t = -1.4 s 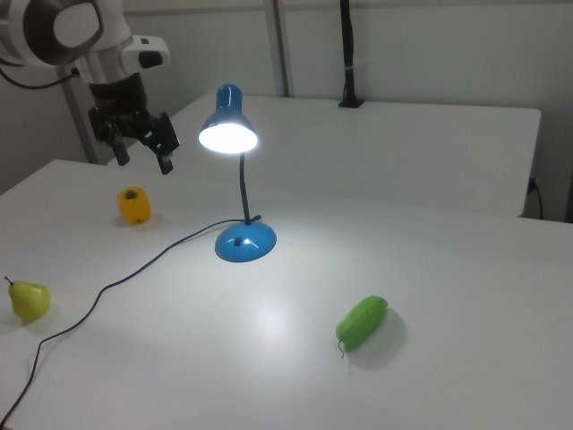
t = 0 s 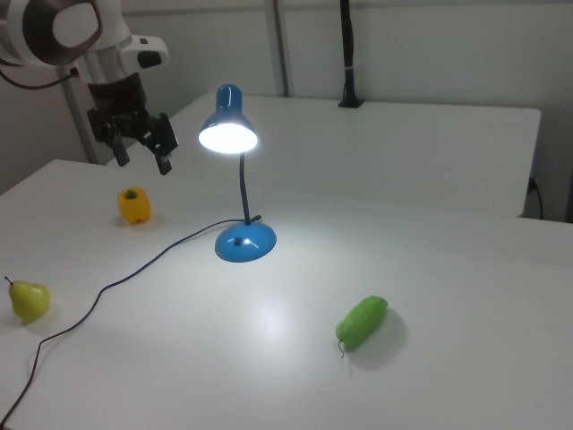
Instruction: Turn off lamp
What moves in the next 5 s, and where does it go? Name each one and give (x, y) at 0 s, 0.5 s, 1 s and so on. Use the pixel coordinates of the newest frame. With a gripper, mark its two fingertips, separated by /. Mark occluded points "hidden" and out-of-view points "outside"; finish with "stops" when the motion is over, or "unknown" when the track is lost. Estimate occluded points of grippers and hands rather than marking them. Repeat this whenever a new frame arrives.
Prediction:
gripper: (166, 171)/(128, 164) (156, 175)/(142, 172) (145, 174)/(144, 174) (143, 180)/(142, 180) (138, 205)/(138, 205) (163, 226)/(162, 226) (186, 227)/(185, 227) (207, 226)/(207, 226) (226, 227)/(226, 226) (234, 233)/(233, 233) (240, 234)/(240, 234)

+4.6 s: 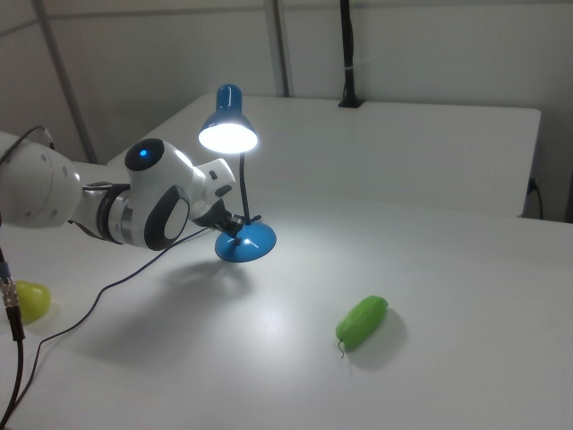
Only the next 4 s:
gripper: (235, 234)/(235, 234) (241, 234)/(240, 234) (241, 237)/(241, 237) (241, 237)/(241, 237) (242, 248)/(241, 248) (235, 270)/(234, 270) (207, 267)/(184, 264) (169, 215)/(129, 207) (147, 183)/(107, 170)

